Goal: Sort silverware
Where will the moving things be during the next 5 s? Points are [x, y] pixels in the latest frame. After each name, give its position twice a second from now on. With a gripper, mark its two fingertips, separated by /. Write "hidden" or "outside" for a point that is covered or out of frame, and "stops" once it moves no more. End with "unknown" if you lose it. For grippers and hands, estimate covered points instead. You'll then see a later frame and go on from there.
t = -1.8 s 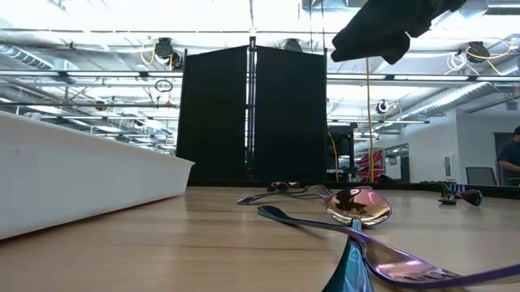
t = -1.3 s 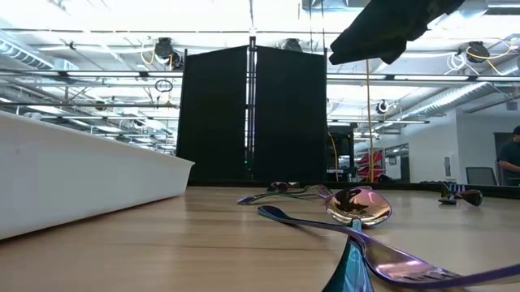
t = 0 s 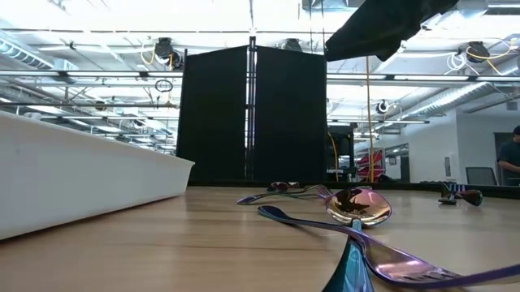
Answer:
robot's left gripper: outside outside outside [178, 32]/[178, 18] outside outside outside outside outside stops
robot's right gripper: [328, 48]/[328, 57] [325, 42]/[325, 52] [326, 42]/[325, 53] [355, 32]/[348, 54] outside outside outside outside outside outside outside

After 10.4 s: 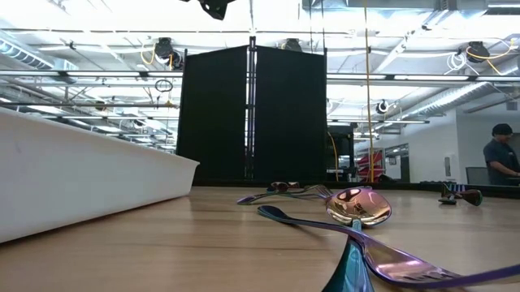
iridescent knife: hidden hidden hidden hidden hidden [509, 211] [505, 209] [505, 209] [505, 209] [502, 209] [499, 208]

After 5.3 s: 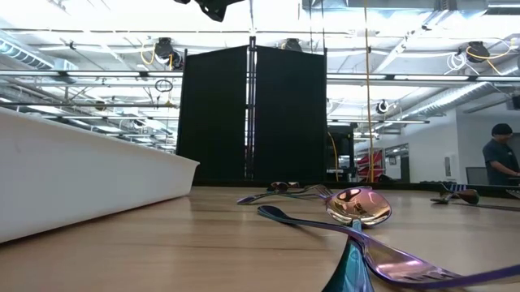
robot's right gripper: outside outside outside [420, 236]/[420, 236] outside outside outside outside outside outside outside

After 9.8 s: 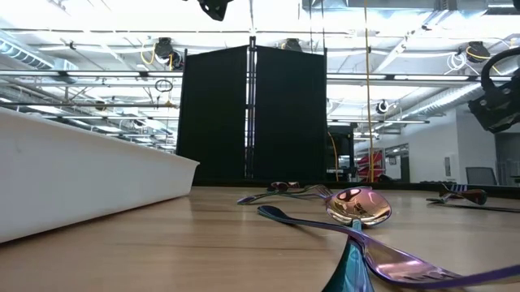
iridescent knife: [494, 208] [494, 208] [494, 208] [494, 208] [495, 209] [495, 201] [471, 155] [417, 109] [364, 110] [367, 119] [368, 119]
robot's left gripper: outside outside outside outside outside outside outside [291, 32]/[294, 14] [311, 77]/[318, 64] [330, 89]/[337, 76] [325, 95]/[332, 83]
robot's right gripper: outside outside outside outside outside outside outside [398, 101]/[398, 104] [371, 116]/[372, 117] [365, 119]/[367, 120] [366, 119]/[367, 120]

